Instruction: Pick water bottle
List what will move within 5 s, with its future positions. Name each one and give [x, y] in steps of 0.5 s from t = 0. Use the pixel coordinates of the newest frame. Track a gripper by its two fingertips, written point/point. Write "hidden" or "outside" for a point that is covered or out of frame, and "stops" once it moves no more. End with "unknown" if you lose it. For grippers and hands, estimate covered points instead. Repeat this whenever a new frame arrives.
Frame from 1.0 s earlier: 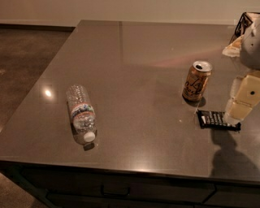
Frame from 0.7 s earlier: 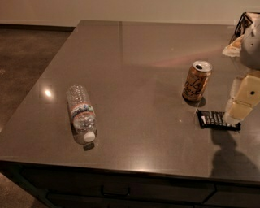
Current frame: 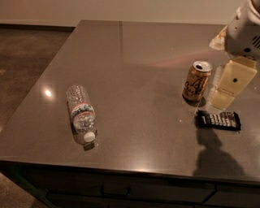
robot gripper: [213, 112]/[211, 46] [186, 105]/[192, 41] [162, 100]/[176, 40] [139, 96]/[161, 40] [117, 96]/[152, 43] [98, 101]/[143, 58] [90, 105]/[139, 67] [87, 107]/[138, 74] [84, 110]/[136, 80] [81, 113]/[134, 86] [76, 113]/[131, 89]

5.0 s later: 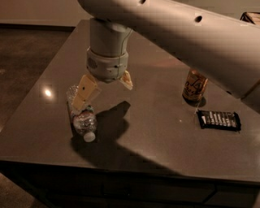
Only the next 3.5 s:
clear plastic water bottle: [82, 112] [82, 112] [84, 110] [87, 107] [90, 104] [92, 88] [94, 72] [95, 62]
robot gripper: [76, 113]/[131, 89] [70, 118]/[125, 91] [72, 120]/[119, 96] [77, 120]/[112, 102] [82, 121]/[105, 108] [88, 106]/[108, 92] [94, 92]/[112, 76] [97, 82]/[115, 65]

